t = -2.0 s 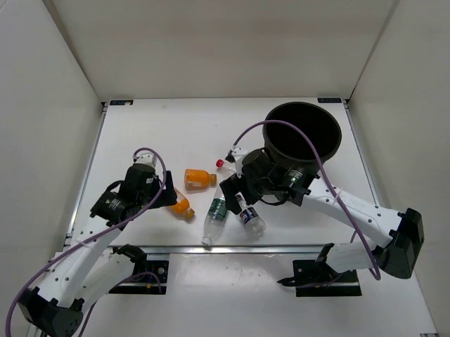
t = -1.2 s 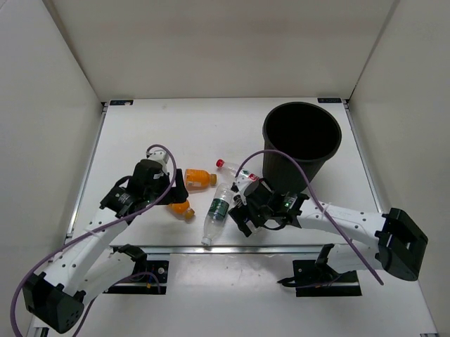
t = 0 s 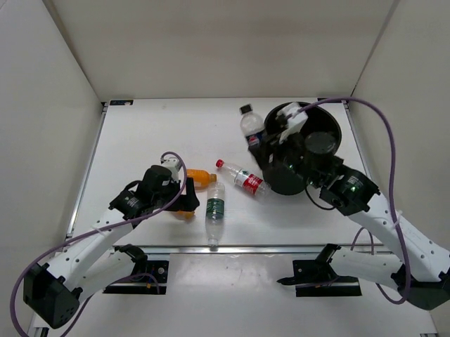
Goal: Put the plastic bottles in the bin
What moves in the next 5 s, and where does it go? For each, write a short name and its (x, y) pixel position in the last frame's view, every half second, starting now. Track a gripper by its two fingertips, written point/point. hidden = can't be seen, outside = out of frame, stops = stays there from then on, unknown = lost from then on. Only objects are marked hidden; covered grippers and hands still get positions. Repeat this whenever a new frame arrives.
clear bottle with green label: (215, 212) (215, 212) (215, 211) (216, 209) (236, 142) (279, 117) (305, 152) stops
robot's left gripper: (177, 201)/(198, 203) (182, 203)/(204, 205) (199, 208)/(220, 213) (210, 209)/(224, 213) (214, 146)/(229, 151) (286, 98)/(306, 105) (253, 111)/(278, 120) (165, 184)/(188, 181) (149, 192)/(172, 185) (149, 201)/(172, 193) (148, 202)/(170, 195)
robot's right gripper: (251, 146)/(266, 138) (290, 128)/(319, 126) (368, 135)/(401, 150) (367, 175)/(396, 193) (356, 189)/(382, 207) (347, 188)/(374, 204) (359, 185)/(388, 204) (287, 143)/(317, 136) (218, 184)/(238, 165) (231, 187)/(247, 170) (238, 181)/(246, 174)

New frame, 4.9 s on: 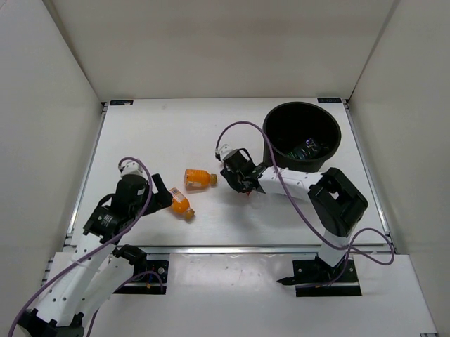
clear bottle with red label: (243, 183) (238, 118) (296, 119) (305, 142) (308, 151) stops
orange juice bottle: (179, 203) (179, 203) (179, 203) (179, 203) (179, 203) (180, 198) (204, 139) (275, 115) (283, 141) hidden hidden
robot's left gripper: (148, 202)/(170, 195) (148, 203)/(170, 195) (151, 205)/(173, 197) (158, 208)/(179, 198) (164, 206)/(183, 196) (167, 203)/(181, 195) (188, 133)/(204, 128) (266, 105)/(285, 104) (282, 108)/(307, 110) (186, 149)/(207, 141) (181, 184)/(197, 169)
robot's right gripper: (238, 182)/(246, 174) (232, 123)/(245, 114) (290, 114)/(311, 111) (323, 104)/(357, 108) (366, 154)/(395, 171) (367, 160)/(397, 177) (362, 172)/(391, 188) (358, 180)/(386, 197) (358, 184)/(386, 201) (357, 182)/(385, 199) (354, 183)/(382, 199)

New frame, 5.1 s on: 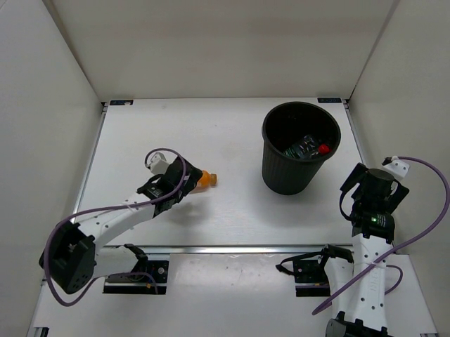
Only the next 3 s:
wide orange juice bottle: (200, 179) (200, 179) (198, 180) (236, 117) (271, 105) (284, 125) (297, 145)
robot's left gripper: (185, 187)/(199, 171) (189, 190)/(201, 172) (191, 181)/(199, 169) (214, 126)/(227, 116) (290, 109)/(310, 108) (223, 106)/(249, 107) (125, 197)/(148, 186)
robot's right gripper: (354, 183)/(382, 199) (356, 185)/(385, 200) (359, 185)/(387, 201) (349, 192)/(375, 208) (343, 194)/(367, 211) (346, 191)/(371, 207) (340, 193)/(366, 208)

